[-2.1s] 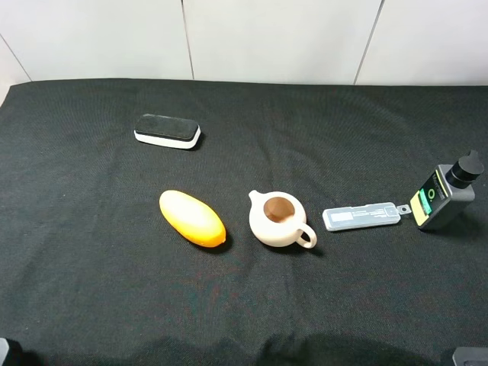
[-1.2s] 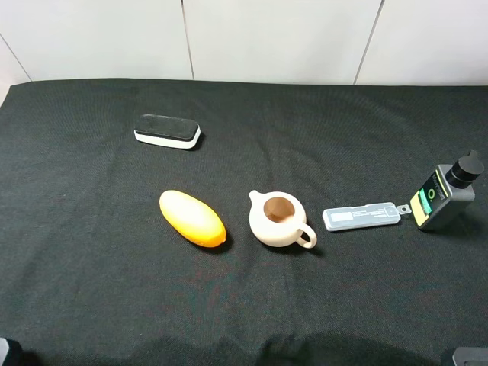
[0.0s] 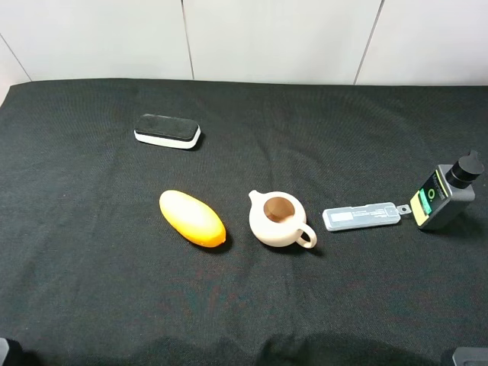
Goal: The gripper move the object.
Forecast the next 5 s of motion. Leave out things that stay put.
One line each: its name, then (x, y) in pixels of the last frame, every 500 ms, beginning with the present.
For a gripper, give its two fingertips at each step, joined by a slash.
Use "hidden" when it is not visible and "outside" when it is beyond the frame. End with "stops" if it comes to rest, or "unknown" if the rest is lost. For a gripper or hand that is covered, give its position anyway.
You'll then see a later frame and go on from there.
black robot gripper: outside outside outside outside (26, 136)/(23, 107) (68, 129)/(69, 103) (98, 125)/(98, 98) (123, 121)/(124, 96) (146, 120)/(147, 95) (155, 127)/(156, 101) (154, 139)/(157, 111)

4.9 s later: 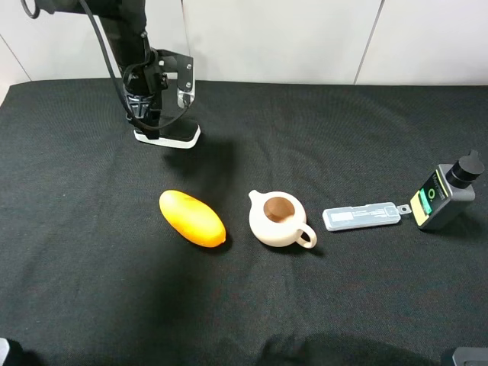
black robot gripper: (154, 138)/(156, 111) (155, 142)/(160, 114) (156, 143)/(161, 116) (158, 142)/(163, 115) (160, 141)/(164, 114) (161, 139)/(166, 112) (167, 143)/(172, 116) (165, 150)/(171, 122) stops

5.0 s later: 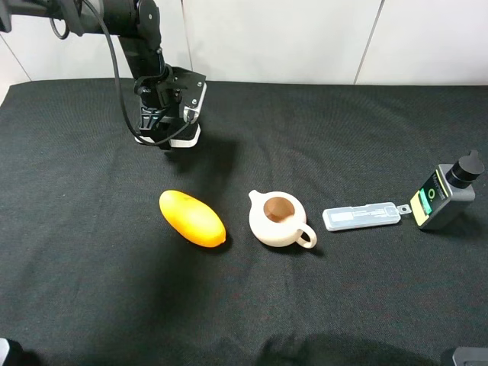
black and white board eraser: (168, 130) (170, 126) (173, 121) (175, 117) (196, 112) (217, 108) (241, 118) (257, 135) (256, 151) (249, 158) (238, 167)
black robot gripper: (165, 149)/(170, 124) (172, 141)/(172, 119) (178, 134)/(173, 114) (184, 127)/(175, 108) (208, 122)/(195, 104) (233, 117)/(216, 100) (259, 127)/(241, 111) (276, 146)/(258, 129) (273, 164)/(257, 145) (266, 171)/(251, 152) (257, 181)/(242, 161)

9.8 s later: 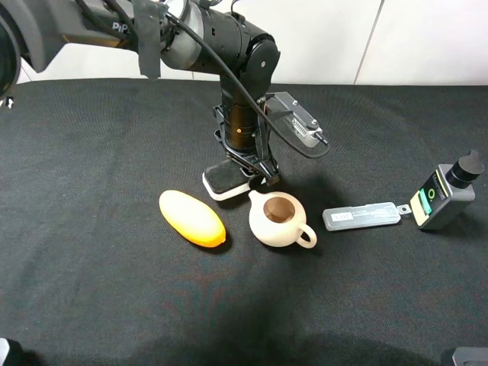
black robot gripper: (255, 188)/(239, 169) (257, 189)/(237, 166) (258, 185)/(234, 160) (239, 159)/(217, 136) (156, 142)/(142, 124) (72, 126)/(67, 111) outside outside outside outside outside

